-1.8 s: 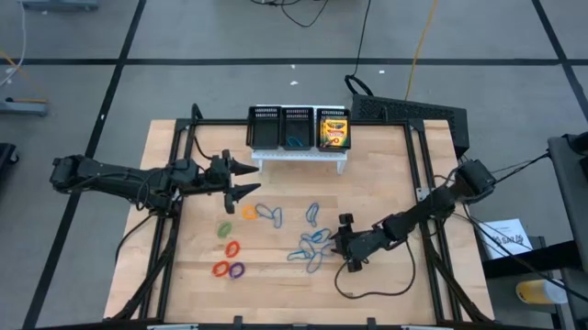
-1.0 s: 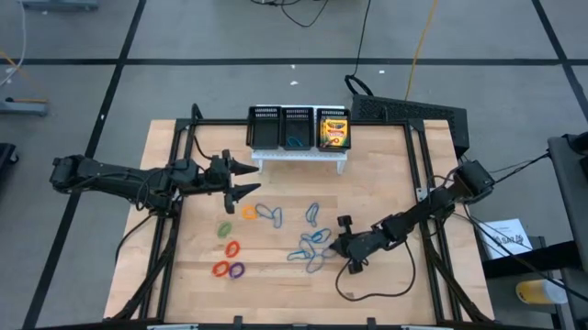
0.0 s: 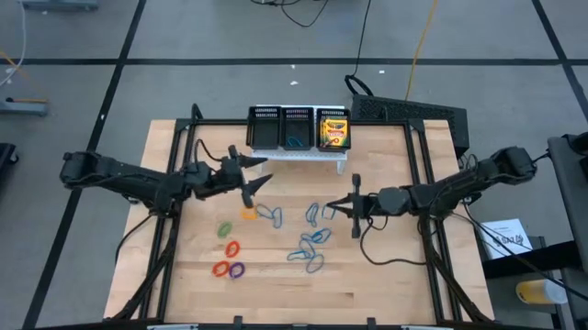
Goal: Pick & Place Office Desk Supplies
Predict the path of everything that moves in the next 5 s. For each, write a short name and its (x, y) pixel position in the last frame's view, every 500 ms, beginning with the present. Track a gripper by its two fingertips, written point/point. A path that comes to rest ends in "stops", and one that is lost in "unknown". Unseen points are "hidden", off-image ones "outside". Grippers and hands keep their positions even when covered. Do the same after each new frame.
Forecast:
blue rubber band: (328, 212) (326, 204) (325, 199) (326, 201) (326, 200) (327, 199) (327, 198) (326, 197) (325, 196) (323, 195) (310, 168)
robot's left gripper: (268, 158)/(273, 174) (269, 143)/(277, 157) (293, 157)/(297, 173) (305, 168)/(309, 185) (307, 180)/(308, 197) (315, 191)/(315, 208) (326, 195)/(326, 213) (326, 201)/(326, 212) (326, 206)/(326, 207) (323, 198)/(323, 198) (309, 177)/(309, 177)
robot's right gripper: (327, 203)/(327, 203) (324, 184)/(324, 184) (324, 190)/(324, 190) (324, 192)/(324, 192) (325, 190)/(325, 190) (325, 189)/(325, 189) (325, 188)/(325, 188) (325, 188)/(325, 188) (325, 188)/(325, 188) (326, 188)/(326, 184) (340, 182)/(341, 169)

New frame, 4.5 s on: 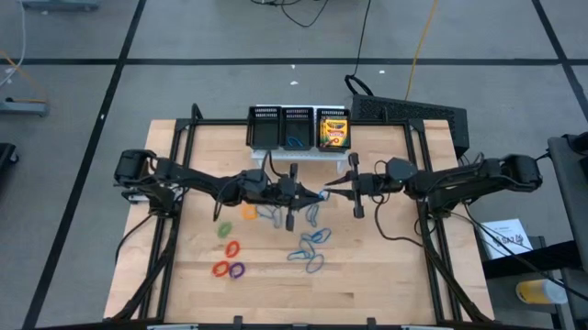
blue rubber band: (323, 195) (310, 168) (297, 140) (290, 126) (293, 127) (296, 134) (291, 126) (293, 126) (296, 127) (294, 125) (296, 134)
robot's left gripper: (323, 198)/(323, 198) (309, 177)/(309, 177) (299, 140)/(299, 140) (294, 123)/(294, 124) (297, 124)/(297, 124) (296, 123)/(299, 127) (293, 122)/(301, 131) (292, 118)/(301, 127) (293, 119)/(303, 127) (301, 128)/(310, 136) (303, 133)/(312, 142)
robot's right gripper: (326, 188)/(326, 184) (340, 182)/(341, 169) (344, 181)/(345, 170) (348, 172)/(349, 163) stops

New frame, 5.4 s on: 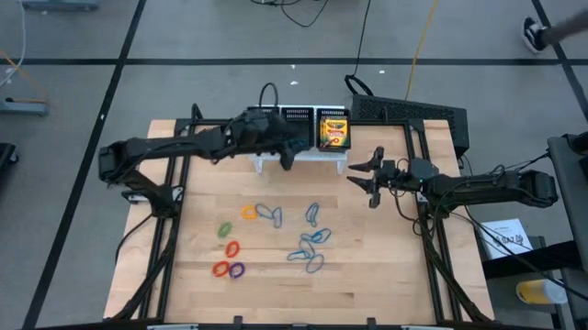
blue rubber band: (321, 236) (321, 236) (321, 236) (321, 237) (321, 236) (326, 223) (324, 204) (323, 189) stops
robot's left gripper: (299, 135)/(306, 146) (272, 145)/(279, 158) (272, 149)/(278, 162) (272, 150)/(278, 162) (272, 150)/(278, 162) (272, 149)/(278, 162) (272, 149)/(278, 162) (282, 156)/(288, 170) (302, 177)/(305, 191) (306, 178)/(309, 193) (317, 180)/(320, 199)
robot's right gripper: (347, 175)/(349, 166) (330, 208)/(329, 198) (327, 228)/(327, 220) (325, 234)/(324, 227) (325, 230)/(325, 230) (324, 217)/(324, 217) (325, 195)/(325, 195) (326, 181)/(326, 181) stops

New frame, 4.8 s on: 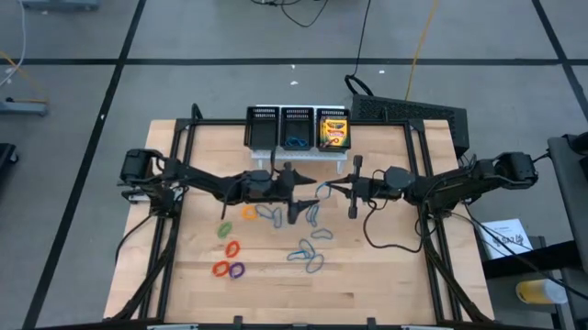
blue rubber band: (323, 192) (323, 191) (323, 190) (323, 189) (321, 184) (311, 163) (302, 141) (296, 124) stops
robot's left gripper: (316, 182)/(319, 201) (317, 182)/(320, 197) (318, 183)/(319, 190) (318, 186)/(319, 187) (318, 185)/(318, 185) (313, 168)/(313, 169) (301, 137)/(301, 137) (290, 119)/(290, 119) (291, 120)/(292, 121) (291, 119)/(295, 122) (290, 119)/(298, 125)
robot's right gripper: (326, 183)/(326, 183) (326, 183)/(326, 183) (325, 184)/(325, 184) (325, 184)/(325, 184) (327, 186)/(328, 178) (339, 184)/(341, 168) (354, 174)/(357, 161) (358, 169)/(362, 158) stops

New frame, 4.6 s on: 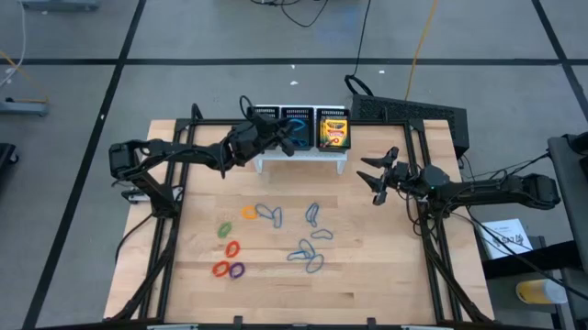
blue rubber band: (297, 126) (297, 127) (299, 129) (303, 134) stops
robot's left gripper: (290, 118)/(296, 122) (291, 120)/(299, 126) (289, 120)/(296, 119) (288, 116)/(297, 120) (294, 131)/(301, 142) (271, 140)/(277, 151) (259, 146)/(265, 157) (260, 151)/(266, 162) stops
robot's right gripper: (358, 170)/(361, 158) (358, 170)/(361, 158) (358, 169)/(361, 158) (358, 170)/(361, 158) (358, 170)/(361, 159) (353, 179)/(356, 167) (333, 207)/(335, 195) (327, 227)/(328, 215) (324, 236)/(323, 226) (323, 229)/(323, 227) (321, 225)/(321, 225)

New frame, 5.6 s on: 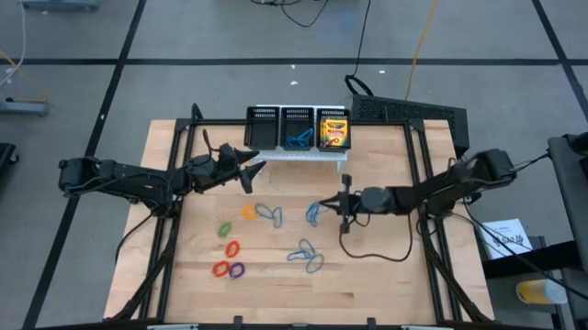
blue rubber band: (319, 209) (318, 192) (317, 191) (317, 191) (318, 190) (318, 189) (317, 189) (311, 174) (301, 147) (292, 133) (289, 127)
robot's left gripper: (260, 152)/(266, 162) (265, 159)/(269, 170) (283, 173)/(285, 184) (306, 183)/(309, 195) (311, 184)/(314, 195) (312, 187)/(313, 194) (313, 190)/(313, 191) (311, 182)/(311, 182) (302, 152)/(302, 152) (296, 133)/(296, 133) (293, 128)/(293, 128)
robot's right gripper: (318, 201)/(319, 201) (319, 185)/(319, 185) (318, 183)/(318, 183) (318, 183)/(318, 183) (318, 183)/(318, 183) (318, 181)/(318, 181) (318, 181)/(318, 181) (321, 184)/(323, 174) (329, 186)/(330, 173) (341, 180)/(342, 170) (349, 177)/(350, 167)

